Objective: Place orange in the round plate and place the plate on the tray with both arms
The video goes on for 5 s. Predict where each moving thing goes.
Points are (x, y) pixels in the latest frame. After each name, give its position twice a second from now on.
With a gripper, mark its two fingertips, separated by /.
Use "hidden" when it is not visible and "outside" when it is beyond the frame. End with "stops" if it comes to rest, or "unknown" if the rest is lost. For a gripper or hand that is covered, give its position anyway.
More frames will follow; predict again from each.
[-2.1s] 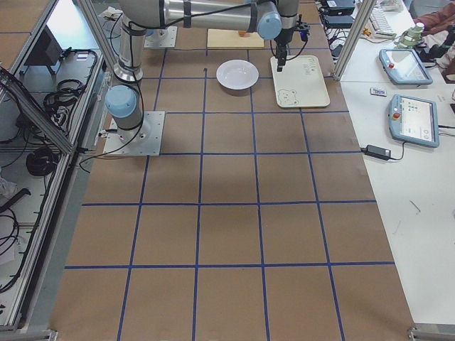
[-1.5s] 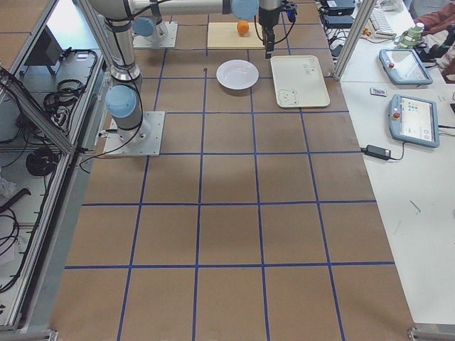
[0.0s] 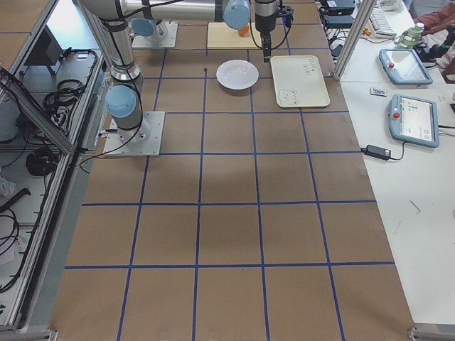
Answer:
orange: (243, 28) (243, 28) (243, 28) (243, 28) (243, 27) (242, 27) (240, 39) (237, 51) (235, 61) (235, 64) (235, 67)
left gripper: (242, 31)/(242, 23) (242, 32)/(242, 24) (242, 32)/(242, 25) (242, 32)/(242, 26) (242, 31)/(242, 25) (242, 30)/(242, 24) (241, 42)/(238, 36) (240, 54)/(234, 49) (240, 64)/(232, 59) (240, 67)/(231, 62) (240, 70)/(231, 65)
right gripper: (267, 63)/(267, 58) (267, 63)/(267, 58) (267, 63)/(267, 58) (267, 63)/(267, 58) (267, 62)/(267, 57) (267, 62)/(267, 57) (266, 62)/(266, 57) (265, 62)/(265, 57) (263, 63)/(263, 58) (258, 69)/(259, 64) (253, 75)/(254, 70)

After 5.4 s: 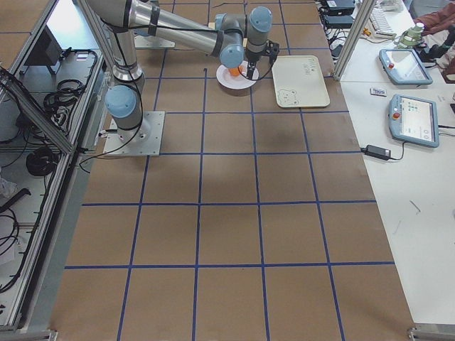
orange: (235, 70) (235, 70) (235, 70) (236, 69) (236, 68) (239, 66) (251, 61) (275, 59) (296, 66) (298, 72) (298, 72)
white round plate: (237, 75) (237, 75) (237, 75) (238, 74) (238, 73) (241, 71) (254, 66) (278, 64) (300, 71) (304, 77) (304, 77)
right gripper: (250, 80)/(250, 75) (239, 86)/(240, 80) (228, 92)/(230, 85) (228, 91)/(229, 86) (227, 90)/(228, 86) (230, 88)/(231, 84) (243, 82)/(244, 79) (268, 79)/(269, 75) (291, 85)/(292, 81) (294, 91)/(295, 87) (285, 81)/(286, 76)

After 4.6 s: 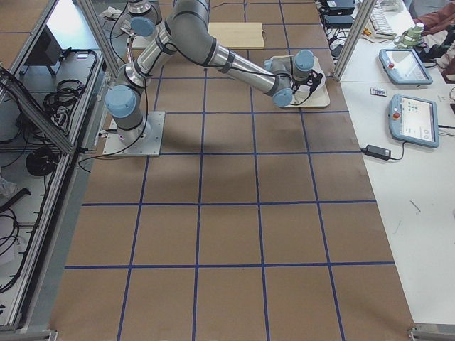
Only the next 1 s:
right gripper: (294, 92)/(296, 87) (284, 79)/(285, 75) (274, 67)/(274, 62)

